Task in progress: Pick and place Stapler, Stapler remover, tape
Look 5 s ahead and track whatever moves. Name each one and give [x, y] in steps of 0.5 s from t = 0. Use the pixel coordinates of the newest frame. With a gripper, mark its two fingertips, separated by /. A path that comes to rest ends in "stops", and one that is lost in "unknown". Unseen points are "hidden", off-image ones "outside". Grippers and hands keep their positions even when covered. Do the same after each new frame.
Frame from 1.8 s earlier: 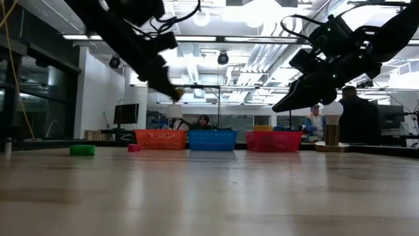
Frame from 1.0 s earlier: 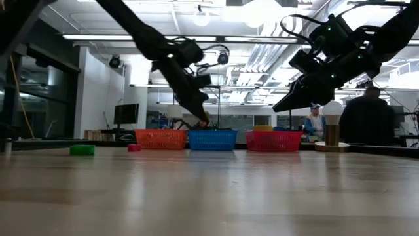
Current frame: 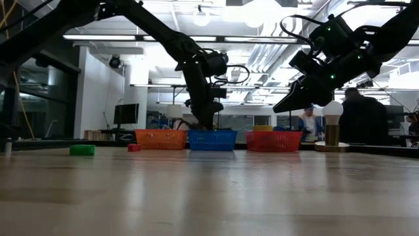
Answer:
small red stapler: [134, 147] [134, 147] [134, 147] [134, 147] [134, 147] [134, 147] [134, 147] [134, 147] [136, 148] [138, 148] [162, 136]
robot's left gripper: [205, 129]/[208, 131] [201, 127]/[204, 131] [173, 108]/[175, 109] [139, 117]/[144, 119] [125, 125]/[135, 127] [123, 135]/[136, 137] [126, 137]/[144, 139] [124, 148]/[142, 152] [127, 150]/[141, 152] [132, 152]/[139, 153] [155, 144]/[161, 144]

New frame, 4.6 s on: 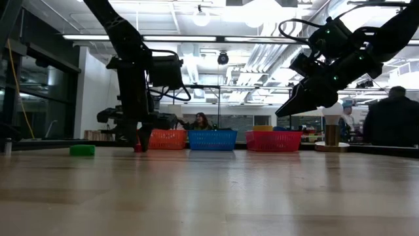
small red stapler: [139, 148] [168, 132] [198, 107] [202, 116] hidden hidden hidden hidden hidden hidden hidden
robot's left gripper: [133, 152]/[139, 153] [166, 136]/[171, 136] [198, 109]/[202, 108] [202, 116]/[205, 115] [203, 123]/[207, 122] [201, 123]/[208, 122] [189, 118]/[196, 118] [154, 116]/[157, 116] [128, 117]/[128, 117] [96, 131]/[94, 133] [97, 131]/[94, 135]

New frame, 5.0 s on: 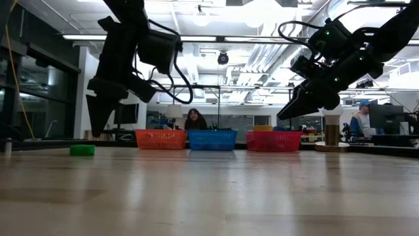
small green stapler: [82, 150] [82, 150] [82, 150] [82, 150] [82, 150] [84, 150] [157, 129] [189, 115] [203, 107] hidden hidden
robot's left gripper: [97, 131]/[94, 135] [86, 139]/[83, 143] [80, 152]/[69, 155] [83, 154]/[69, 156] [81, 155]/[73, 156] [80, 156]/[77, 156] [153, 135]/[151, 135] [201, 107]/[202, 108] [202, 115]/[204, 115] [206, 123]/[208, 123] [206, 121]/[211, 121]

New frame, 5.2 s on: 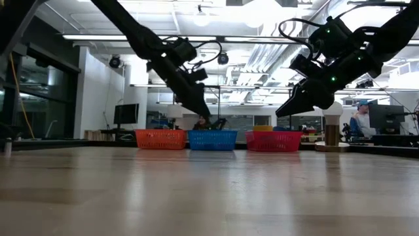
robot's left gripper: [203, 116]/[209, 116] [193, 109]/[194, 103] [165, 99]/[167, 91] [135, 90]/[137, 81] [124, 89]/[125, 81] [117, 85]/[119, 76] [116, 88]/[119, 79] [115, 89]/[119, 81] [109, 87]/[115, 80] [110, 77]/[102, 67] [107, 76]/[95, 67]
robot's right gripper: [276, 116]/[276, 114] [276, 116]/[276, 114] [278, 92]/[280, 93] [293, 64]/[291, 70] [298, 59]/[295, 67] [308, 50]/[304, 58] [313, 51]/[309, 59] [323, 59]/[318, 67] [322, 66]/[317, 72] [328, 63]/[320, 71] [332, 58]/[322, 69]

